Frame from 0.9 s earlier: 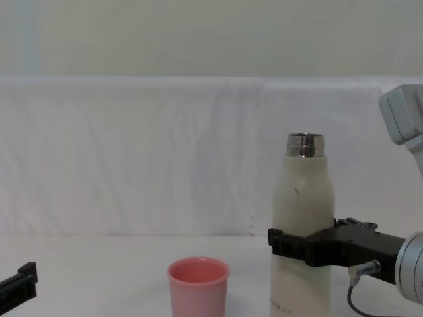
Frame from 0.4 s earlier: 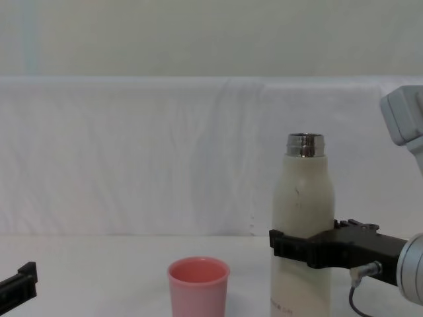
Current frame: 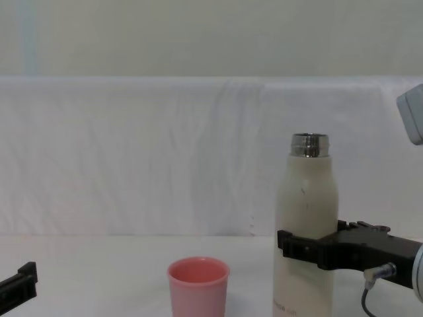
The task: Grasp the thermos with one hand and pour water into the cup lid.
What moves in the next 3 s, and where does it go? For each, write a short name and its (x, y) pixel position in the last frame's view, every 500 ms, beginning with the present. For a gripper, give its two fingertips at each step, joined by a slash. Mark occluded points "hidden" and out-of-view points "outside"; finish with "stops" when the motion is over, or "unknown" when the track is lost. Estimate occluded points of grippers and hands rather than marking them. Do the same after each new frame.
robot's right gripper: (279, 233)/(329, 225) (280, 235)/(330, 228) (303, 234)/(354, 229) (305, 242)/(357, 234) (277, 259)/(331, 248) (274, 265)/(328, 253) (275, 264)/(328, 252)

